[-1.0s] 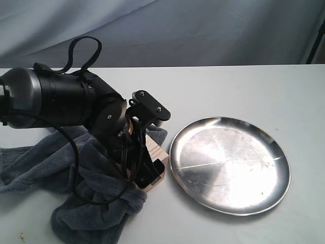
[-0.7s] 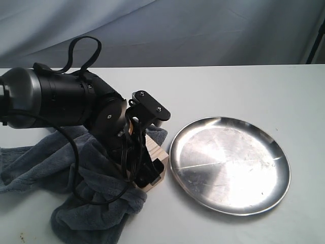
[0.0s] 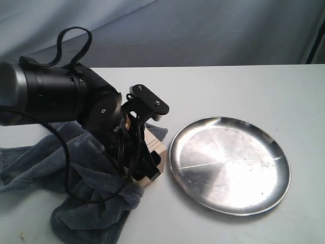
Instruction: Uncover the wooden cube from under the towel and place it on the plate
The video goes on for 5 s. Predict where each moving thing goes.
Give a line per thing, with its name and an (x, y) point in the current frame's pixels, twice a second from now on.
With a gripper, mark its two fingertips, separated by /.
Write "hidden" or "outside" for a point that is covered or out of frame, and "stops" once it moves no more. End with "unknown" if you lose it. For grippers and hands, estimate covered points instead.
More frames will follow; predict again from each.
wooden cube: (141, 158) (154, 143) (182, 126) (206, 140) (221, 150) (221, 155) stops
robot's left gripper: (128, 146)/(153, 174) (140, 129)/(169, 153) (165, 113)/(193, 142) (204, 121)/(233, 151) (209, 140)/(236, 168) (210, 143)/(237, 171) (209, 143)/(238, 171) (212, 131)/(246, 159) (210, 102)/(223, 113) (142, 102)/(142, 102) (93, 104)/(93, 104)

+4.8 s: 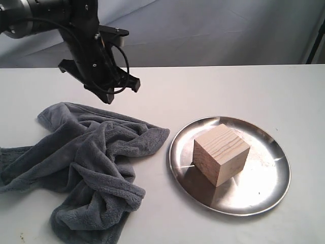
robot's left gripper: (111, 103)/(111, 103) (82, 91)/(82, 91) (6, 102)/(6, 102) outside outside outside outside outside outside stops

